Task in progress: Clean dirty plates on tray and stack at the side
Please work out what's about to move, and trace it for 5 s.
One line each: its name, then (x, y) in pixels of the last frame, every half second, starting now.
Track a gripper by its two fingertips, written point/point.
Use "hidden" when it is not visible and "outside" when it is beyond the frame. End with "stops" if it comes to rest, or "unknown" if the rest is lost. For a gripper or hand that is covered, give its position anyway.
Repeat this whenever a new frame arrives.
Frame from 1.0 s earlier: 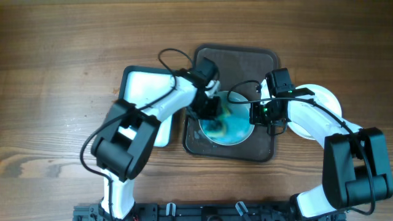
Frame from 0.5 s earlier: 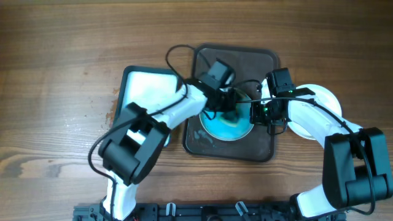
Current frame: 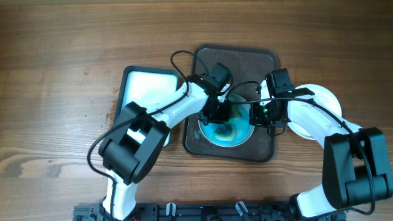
light blue plate: (227, 120) (226, 120) (227, 120) (189, 103) (153, 89) (148, 85) (150, 83) (150, 83) (150, 85) (224, 95) (297, 104)
green sponge: (227, 123) (185, 118) (147, 114) (141, 115) (141, 115) hidden hidden hidden hidden hidden (141, 115)
robot's left gripper: (225, 121)/(225, 121) (207, 101)/(207, 101) (142, 114)/(150, 110) (97, 105)/(124, 85) (80, 119)/(108, 97) stops
robot's right gripper: (253, 121)/(253, 121) (252, 121)/(252, 121) (253, 123)/(253, 123) (238, 93)/(239, 93) (171, 74)/(171, 74) (169, 72)/(169, 72) (168, 70)/(168, 70) (168, 70)/(168, 70) (168, 72)/(168, 72) (177, 76)/(177, 76) (351, 98)/(351, 98)

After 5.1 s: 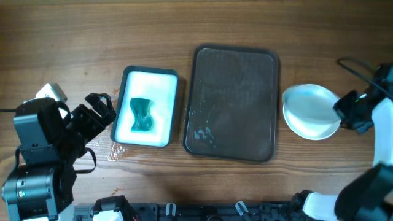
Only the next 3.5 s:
robot's left gripper: (80, 119)/(108, 97) (80, 119)/(108, 97) (80, 119)/(108, 97) (80, 119)/(108, 97) (80, 119)/(108, 97) (74, 110)/(106, 94) (103, 113)/(130, 111) (116, 119)/(140, 116)
robot's right gripper: (341, 117)/(341, 117) (280, 92)/(299, 91) (255, 106)/(282, 98) (273, 121)/(307, 114) (268, 117)/(300, 111) stops

